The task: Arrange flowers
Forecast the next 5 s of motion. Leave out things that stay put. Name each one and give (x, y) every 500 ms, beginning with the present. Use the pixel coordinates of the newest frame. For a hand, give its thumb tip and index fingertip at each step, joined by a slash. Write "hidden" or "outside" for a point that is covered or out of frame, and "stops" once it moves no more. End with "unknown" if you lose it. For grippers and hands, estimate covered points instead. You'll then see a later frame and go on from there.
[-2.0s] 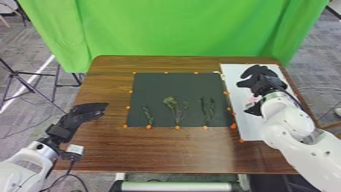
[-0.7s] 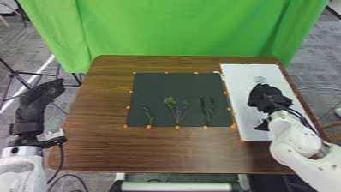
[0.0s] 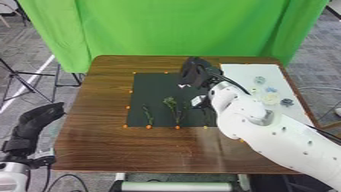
pink flower: (184, 84) (131, 99) (132, 111) (136, 112) (140, 113) (142, 113) (141, 113) (138, 113) stops
left hand: (64, 113)/(64, 103) (77, 114)/(78, 103) (87, 108)/(88, 98) (90, 107)/(92, 98) (94, 106)/(96, 98) (96, 106)/(98, 98) (96, 106)/(99, 98) (96, 108)/(98, 99) (96, 109)/(98, 100) (96, 111)/(97, 102) (97, 113)/(98, 103)
right hand: (183, 84)/(180, 81) (129, 99)/(126, 96) (131, 111)/(126, 109) (135, 112)/(131, 109) (140, 112)/(136, 110) (142, 112)/(138, 110) (141, 111)/(135, 109) (143, 98)/(134, 91) (183, 65)/(180, 50) (248, 55)/(252, 39) (267, 86)/(271, 74)

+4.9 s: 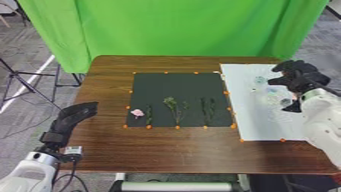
large white flower: (271, 99) hidden (270, 99) (254, 85) (216, 67) (176, 77) (135, 87) (140, 93) (144, 96) (145, 96) (147, 96)
left hand: (96, 113)/(98, 103) (97, 114)/(99, 103) (97, 113)/(98, 103) (87, 111)/(88, 100) (76, 106)/(76, 95) (80, 102)/(80, 91) (84, 99)/(83, 87) (88, 100)/(88, 89) (91, 101)/(92, 92) (93, 103)/(94, 95) (94, 104)/(96, 97)
right hand: (268, 82)/(272, 70) (263, 103)/(267, 92) (265, 105)/(264, 97) (250, 87)/(249, 82) (214, 71)/(212, 66) (175, 79)/(172, 75) (135, 88)/(132, 84) (140, 94)/(137, 89) (144, 96)/(141, 92) (147, 95)/(144, 89) (152, 82)/(148, 74)

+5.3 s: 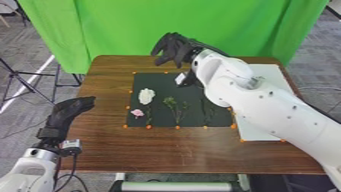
dark blue flower: hidden (287, 102) hidden hidden hidden (276, 96) (233, 65) (175, 62) (171, 76) (172, 87) (172, 92)
left hand: (94, 105)/(95, 97) (94, 109)/(95, 99) (96, 111)/(97, 101) (98, 113)/(99, 103) (98, 112)/(99, 102) (98, 111)/(98, 101) (97, 108)/(97, 98) (101, 106)/(101, 96) (103, 106)/(103, 95) stops
right hand: (156, 63)/(152, 54) (274, 35)/(285, 21) (277, 70)/(281, 62) (279, 105)/(277, 103) (279, 104)/(276, 100) (272, 96)/(268, 91) (230, 65)/(226, 62) (172, 63)/(166, 60) (167, 78)/(162, 75) (168, 89)/(163, 87) (169, 94)/(163, 92)

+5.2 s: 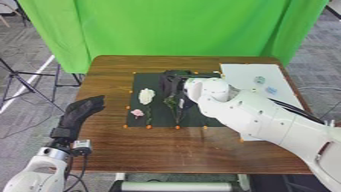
small white flower: (253, 90) (253, 90) (253, 90) (253, 90) (253, 90) (253, 90) (253, 90) (253, 91) (246, 85) (236, 78) (215, 75)
right hand: (169, 95)/(163, 94) (169, 96)/(164, 94) (170, 96)/(164, 95) (191, 82)/(188, 76) (212, 68)/(213, 57) (233, 63)/(237, 49) (248, 83)/(252, 73) (252, 95)/(253, 87) (245, 90)/(245, 83) (236, 81)/(236, 75) (217, 77)/(216, 72)

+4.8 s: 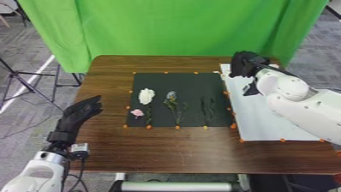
small white flower: (231, 74) (193, 77) (178, 88) (180, 95) (181, 97) (183, 96) stops
right hand: (231, 76)/(231, 71) (195, 79)/(193, 74) (180, 88)/(177, 83) (182, 96)/(179, 91) (184, 98)/(181, 93) (190, 96)/(186, 90) (192, 92)/(188, 86) (219, 78)/(216, 75) (260, 65)/(255, 66) (271, 81)/(262, 84) (274, 88)/(266, 90)

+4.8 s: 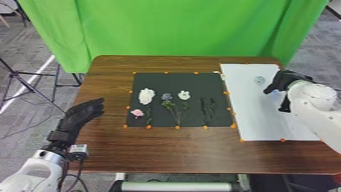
light blue flower: (273, 91) hidden hidden (220, 60) (200, 91) (202, 93) (206, 92) (206, 97) stops
right hand: (274, 89)/(265, 92) (273, 87)/(267, 87) (258, 72)/(255, 69) (222, 64)/(220, 58) (202, 94)/(199, 89) (204, 96)/(201, 91) (208, 95)/(206, 90) (212, 97)/(206, 91) (221, 76)/(220, 64) (236, 61)/(239, 45) (252, 73)/(251, 67)

